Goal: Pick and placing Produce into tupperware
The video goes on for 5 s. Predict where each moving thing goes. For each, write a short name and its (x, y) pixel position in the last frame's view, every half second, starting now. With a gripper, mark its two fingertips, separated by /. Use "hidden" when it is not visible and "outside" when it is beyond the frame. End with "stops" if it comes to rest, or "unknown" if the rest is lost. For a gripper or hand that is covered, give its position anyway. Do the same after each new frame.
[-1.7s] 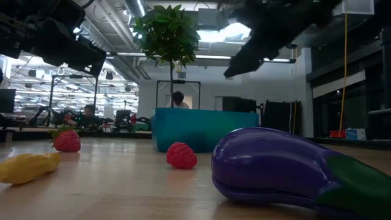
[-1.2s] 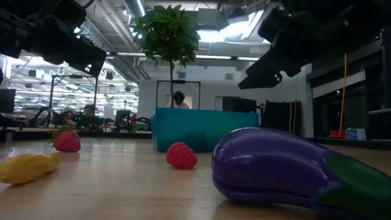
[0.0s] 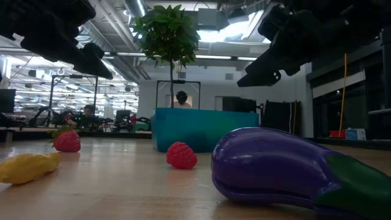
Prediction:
red toy strawberry: (66, 140) (66, 140) (66, 140) (66, 140) (66, 140) (65, 140) (63, 140) (70, 127) (103, 81) (115, 63) (118, 61)
robot's left gripper: (109, 76)/(89, 67) (107, 96)/(88, 91) (105, 98)/(88, 92) (97, 119)/(78, 120) (81, 148)/(57, 153) (78, 151)/(58, 157) (72, 153)/(63, 156) (82, 139)/(73, 141) (124, 75)/(119, 73) (123, 63)/(118, 58) (130, 61)/(125, 58)
robot's right gripper: (245, 73)/(237, 86) (246, 74)/(238, 88) (246, 74)/(238, 88) (246, 75)/(238, 88) (247, 76)/(239, 89) (248, 77)/(239, 90) (247, 77)/(239, 90) (247, 77)/(239, 89) (247, 77)/(239, 89) (246, 70)/(239, 85) (279, 43)/(265, 60)

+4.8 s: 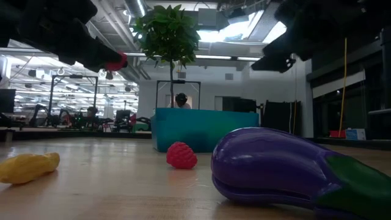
red toy strawberry: (115, 61) (124, 62) (129, 65) (140, 72) (157, 79) (163, 96) (164, 103) (163, 105) hidden hidden hidden
robot's left gripper: (127, 64)/(122, 60) (136, 63)/(132, 59) (141, 70)/(138, 65) (148, 75)/(146, 72) (166, 84)/(164, 83) (170, 105)/(164, 105) (166, 111)/(159, 112) (168, 112)/(160, 113) (169, 110)/(160, 113) (162, 98)/(150, 100) (158, 47)/(148, 44)
robot's right gripper: (262, 54)/(251, 69) (294, 45)/(276, 64) (293, 56)/(276, 72) (293, 58)/(276, 74) (294, 60)/(277, 75) (294, 61)/(277, 76) (295, 65)/(278, 79) stops

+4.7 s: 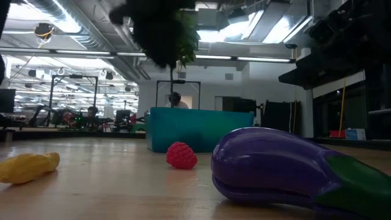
robot's left gripper: (172, 68)/(163, 68) (148, 41)/(137, 38) (109, 45)/(89, 37) (106, 53)/(86, 45) (115, 54)/(87, 47) (113, 56)/(81, 47) (59, 39)/(4, 1) outside outside outside outside
robot's right gripper: (295, 66)/(278, 80) (294, 62)/(278, 78) (292, 52)/(276, 70) (292, 52)/(276, 71) (291, 51)/(276, 72) (291, 51)/(276, 72) (292, 53)/(277, 74) (292, 52)/(277, 74) (296, 50)/(279, 73) stops

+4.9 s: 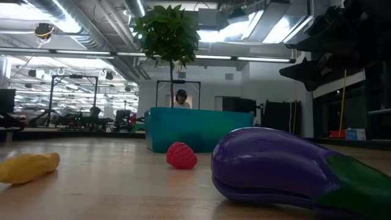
red toy fruit with green cap: hidden hidden hidden hidden hidden hidden hidden hidden hidden (48, 1) (59, 2)
robot's left gripper: outside outside outside outside outside outside outside outside (1, 124)/outside (68, 16)/outside (77, 14)/(57, 1)

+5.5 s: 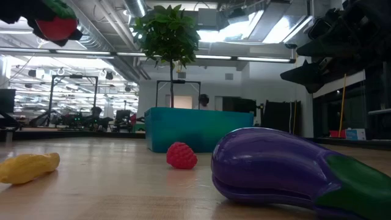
red toy fruit with green cap: (56, 20) (59, 28) (83, 40) (113, 51) (134, 55) (159, 62) (174, 65) (172, 72) (173, 81) (172, 94) hidden
robot's left gripper: (79, 35)/(57, 21) (83, 39)/(54, 23) (104, 49)/(84, 38) (128, 59)/(120, 52) (143, 65)/(140, 59) (170, 67)/(170, 64) (186, 70)/(189, 67) (180, 83)/(182, 80) (177, 91)/(176, 91) (179, 103)/(177, 104) (178, 108)/(175, 110)
robot's right gripper: (296, 53)/(280, 77) (296, 53)/(280, 77) (296, 53)/(280, 77) (296, 54)/(280, 77) (296, 55)/(279, 77) (293, 57)/(278, 78) (294, 59)/(279, 80) (293, 59)/(279, 80) (294, 62)/(280, 83) stops

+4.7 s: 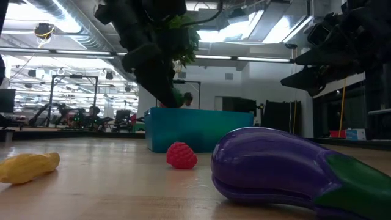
robot's left gripper: (178, 107)/(175, 108) (182, 103)/(179, 105) (177, 68)/(171, 65) (142, 43)/(135, 33) (113, 40)/(100, 26) (104, 34)/(85, 20) (86, 23)/(54, 3) (68, 13)/outside (66, 12)/outside stops
robot's right gripper: (294, 63)/(280, 83) (294, 63)/(280, 83) (292, 52)/(277, 74) (292, 36)/(273, 60) (307, 10)/(279, 51) outside/(270, 52) (308, 18)/(284, 87) (298, 100)/(290, 129) (275, 134)/(278, 150) (238, 196)/(259, 187) outside/(262, 205)

